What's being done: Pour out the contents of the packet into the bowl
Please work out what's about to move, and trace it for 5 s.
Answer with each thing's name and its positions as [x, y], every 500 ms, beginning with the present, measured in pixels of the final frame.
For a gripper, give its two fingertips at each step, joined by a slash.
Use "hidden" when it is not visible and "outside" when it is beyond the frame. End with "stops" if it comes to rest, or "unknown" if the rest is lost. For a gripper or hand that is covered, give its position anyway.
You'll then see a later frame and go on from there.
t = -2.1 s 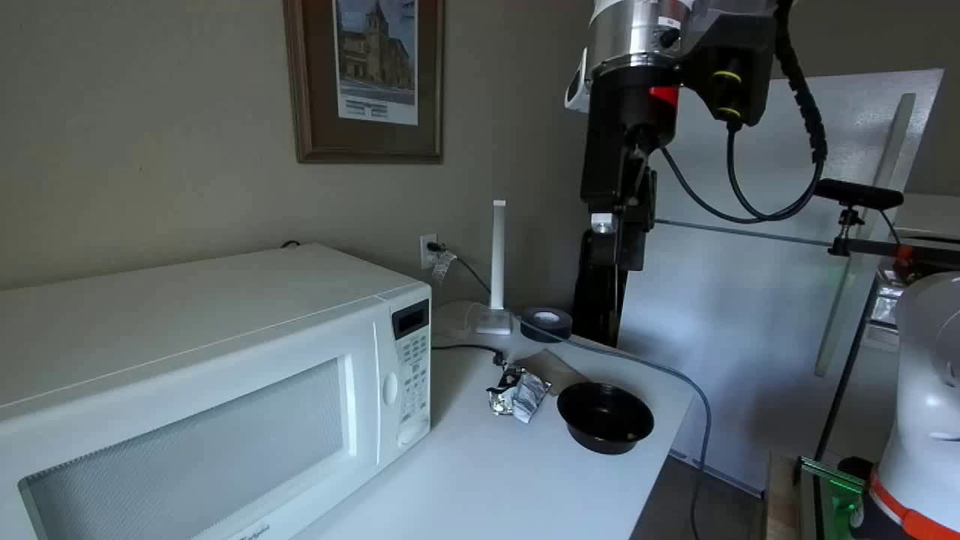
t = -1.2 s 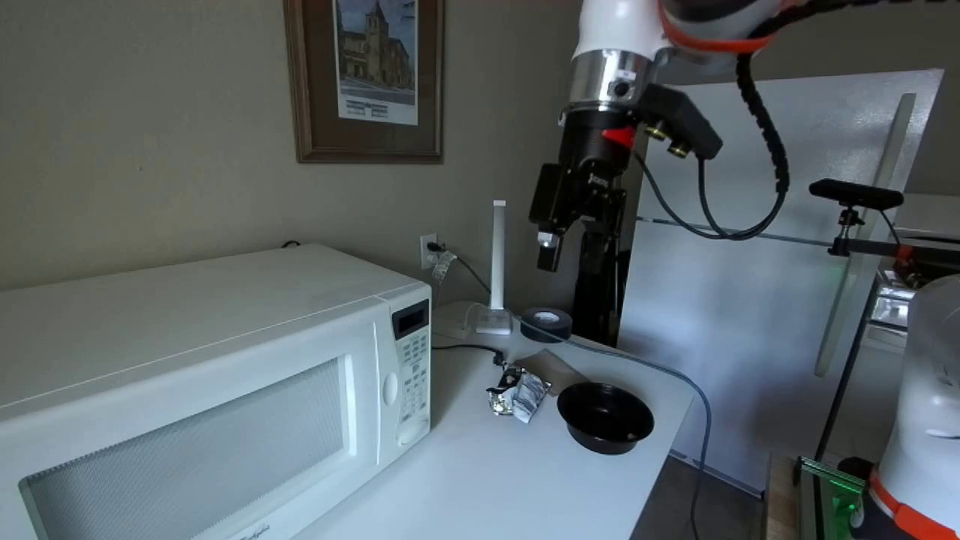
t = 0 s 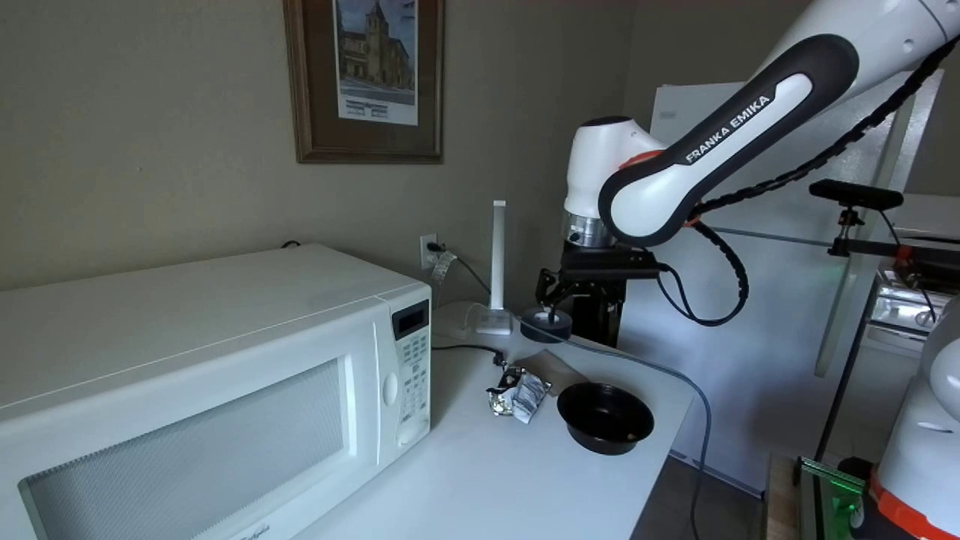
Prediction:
silver foil packet: [519, 393] [519, 393] [519, 393] [519, 393] [519, 393] [519, 393] [519, 386] [519, 374] [519, 363] [549, 342] [580, 333]
gripper: [599, 320]/[552, 322] [605, 341]/[558, 344] [600, 343]/[554, 344] [581, 368]/[537, 371] [557, 377]/[514, 377] [543, 382]/[502, 380] [525, 388]/[505, 387] [514, 388]/[514, 388] [518, 362]/[518, 362] [546, 331]/[546, 331] [583, 323]/[583, 323]

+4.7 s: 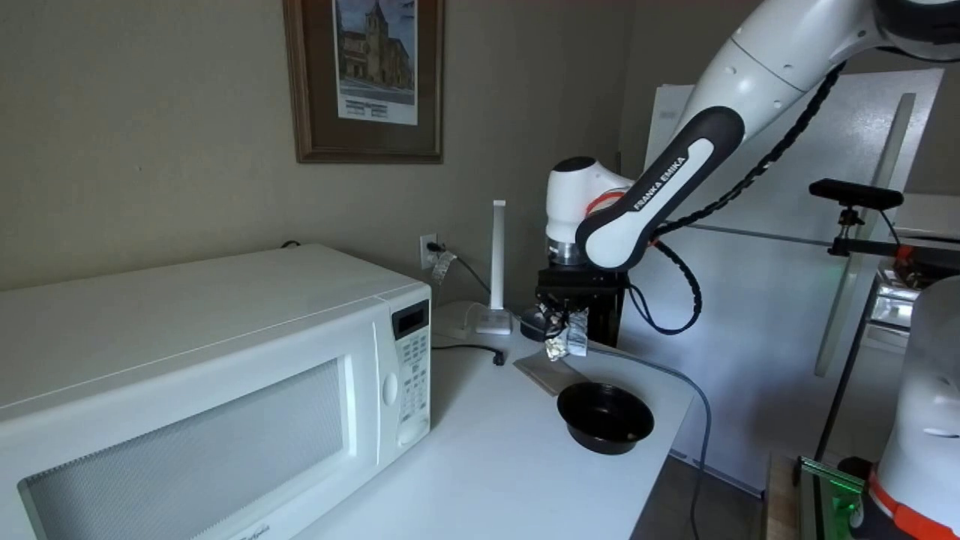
silver foil packet: [566, 332] [593, 334] [606, 343] [615, 353] [618, 354] stops
small pale snack pieces: hidden hidden hidden hidden hidden hidden hidden hidden hidden [609, 397] [610, 423]
gripper: [564, 325]/[564, 325] [592, 323]/[592, 323] [604, 330]/[604, 330] [613, 337]/[613, 337] [614, 335]/[614, 335] [618, 339]/[618, 339] [620, 344]/[619, 344] [618, 340]/[618, 340] stops

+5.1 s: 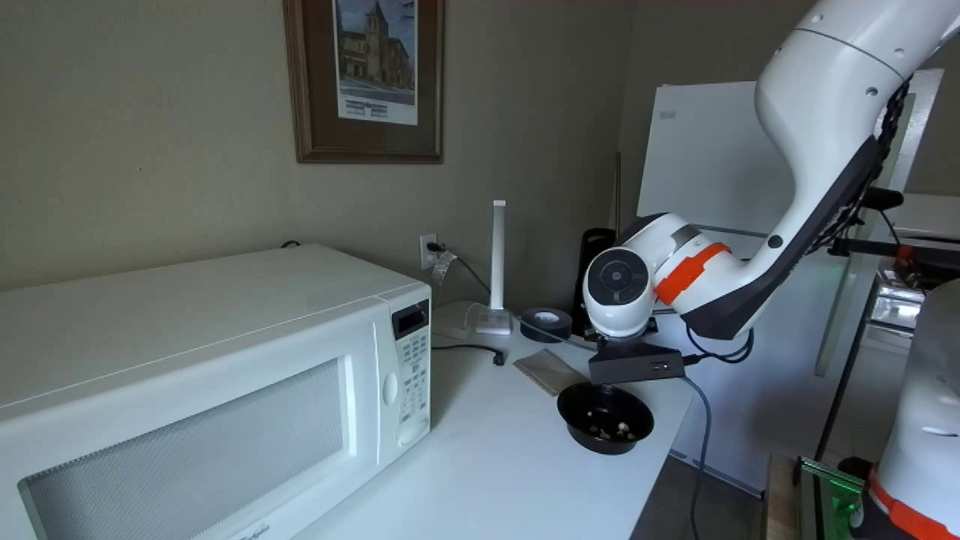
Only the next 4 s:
silver foil packet: [621, 361] [618, 373] [593, 372] [559, 373] [528, 375] [516, 383] [504, 391] stops
gripper: [618, 340]/[617, 340] [615, 350]/[614, 350] [592, 354]/[591, 354] [557, 358]/[557, 358] [527, 363]/[526, 363] [511, 374]/[511, 373] [498, 378]/[498, 378] [509, 373]/[487, 369] [535, 341]/[494, 335]

